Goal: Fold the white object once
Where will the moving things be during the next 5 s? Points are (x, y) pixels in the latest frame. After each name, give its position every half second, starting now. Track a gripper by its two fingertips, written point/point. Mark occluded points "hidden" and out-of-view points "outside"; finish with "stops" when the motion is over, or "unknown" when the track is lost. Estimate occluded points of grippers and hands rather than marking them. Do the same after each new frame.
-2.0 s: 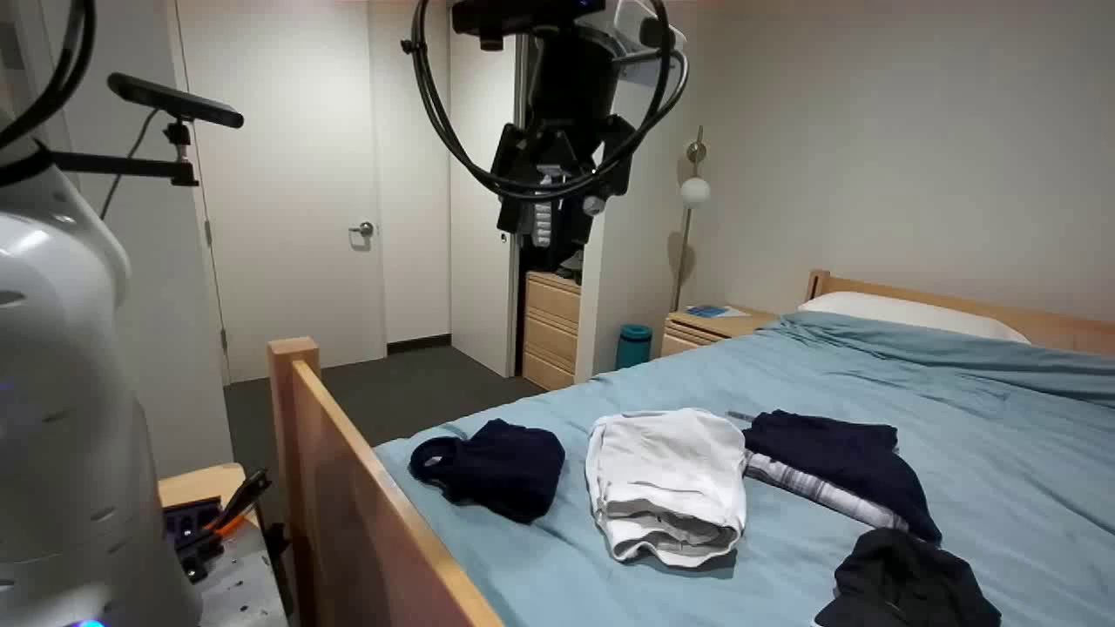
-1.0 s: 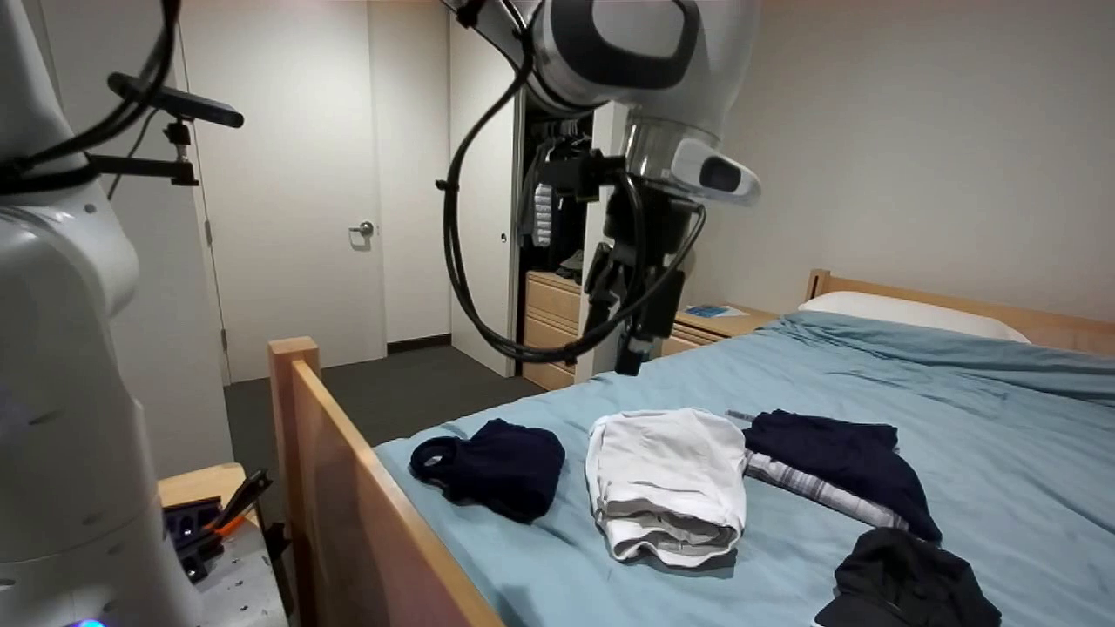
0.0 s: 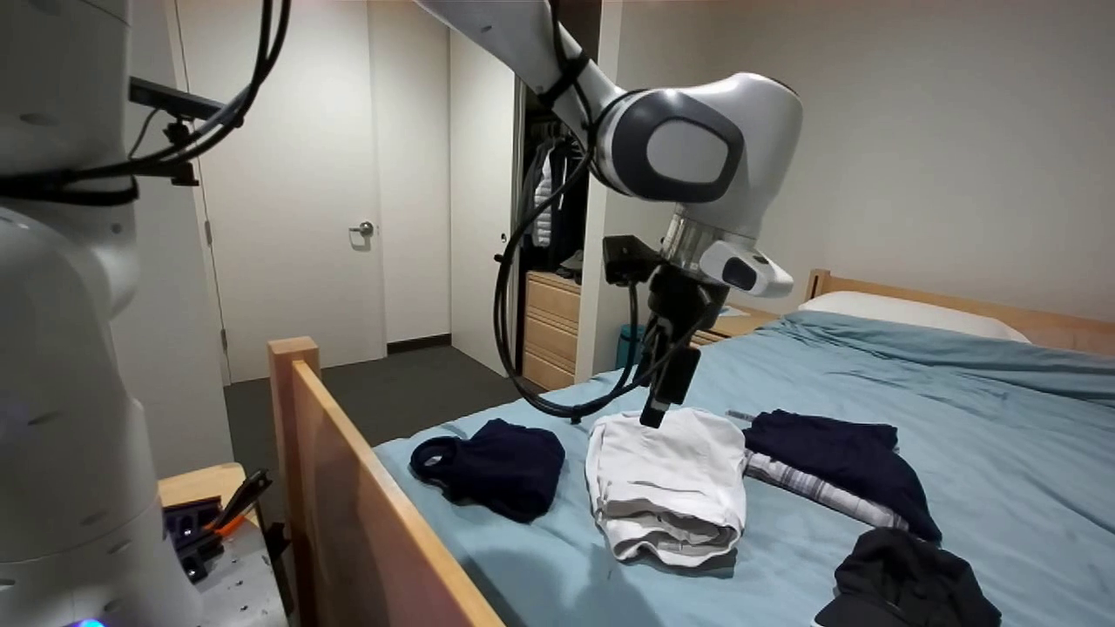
gripper: (648, 425)/(641, 388) (648, 480)/(664, 443) (653, 547)/(673, 508) (688, 541)/(703, 501) (679, 539)/(695, 500) (674, 536)/(687, 497) (672, 538)/(685, 499) (663, 570)/(682, 530) (670, 586)/(691, 547) (679, 583)/(690, 562) (695, 561)/(697, 557)

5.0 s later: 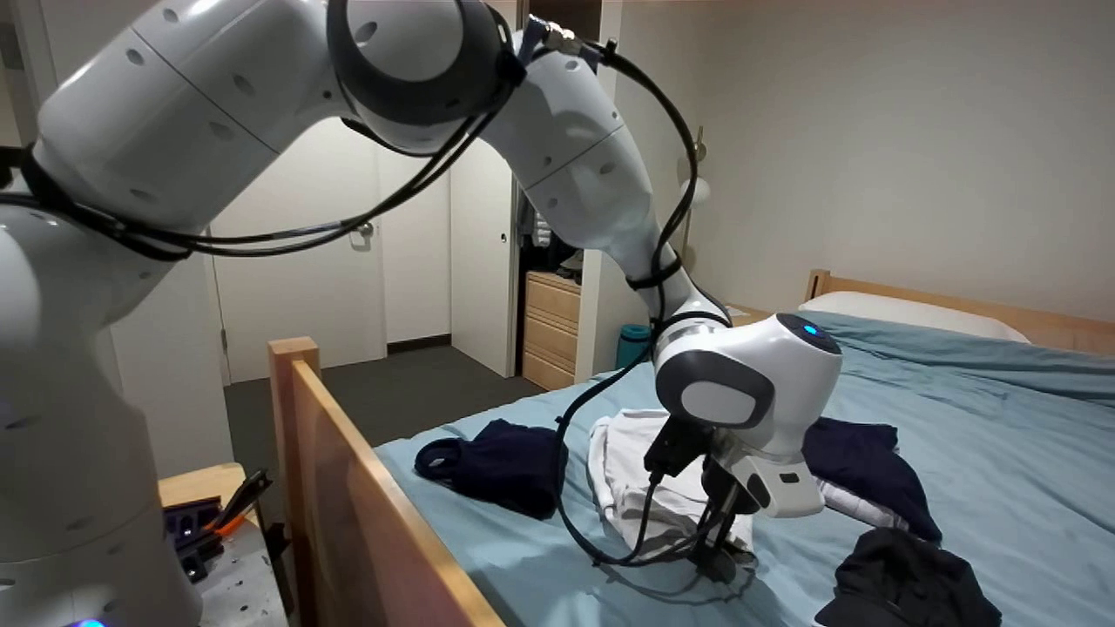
white garment: (671, 482) (673, 467) (674, 451) (672, 463) (667, 480) stops
gripper: (695, 561)/(697, 557) (706, 535)/(707, 532) (714, 489)/(713, 487) (705, 515)/(706, 513) (678, 566)/(682, 559) (670, 563)/(685, 541) (672, 561)/(692, 523) (674, 570)/(694, 527) (677, 560)/(697, 515) (670, 540)/(689, 491) (665, 547)/(682, 509)

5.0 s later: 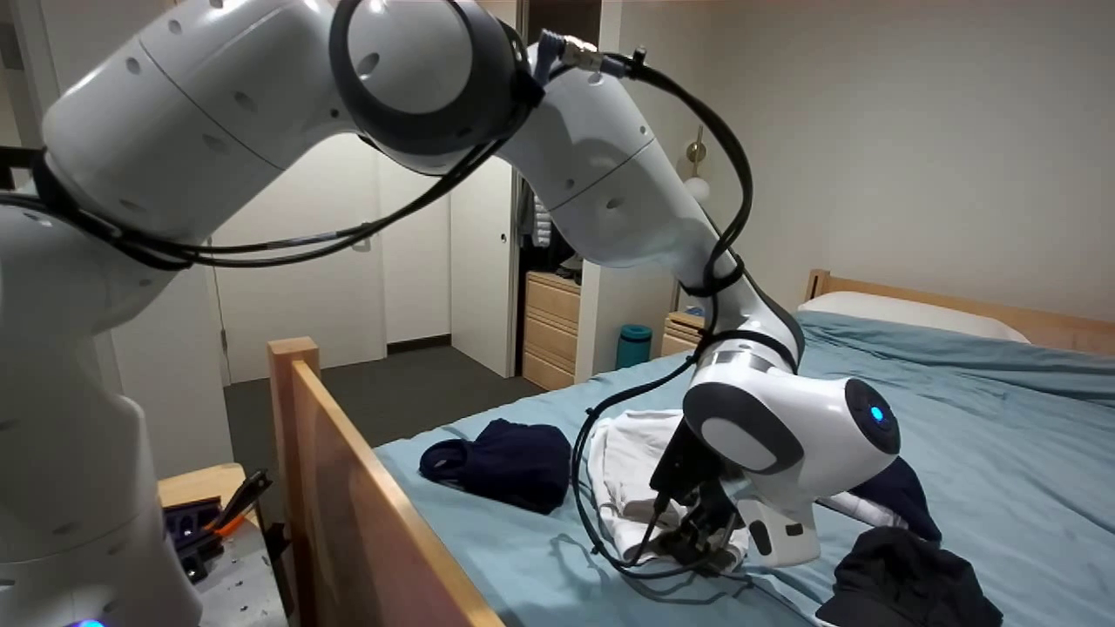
white garment: (667, 486) (669, 479) (672, 460) (674, 453) (672, 448) (669, 445) stops
gripper: (665, 547)/(682, 509) (685, 522)/(690, 511) (686, 462)/(686, 460) (687, 433)/(686, 431) (686, 432)/(684, 430) (678, 436)/(668, 428) (651, 421)/(626, 405) (685, 384)/(652, 369) (724, 347)/(687, 338) (775, 383)/(735, 369) (779, 391)/(739, 375)

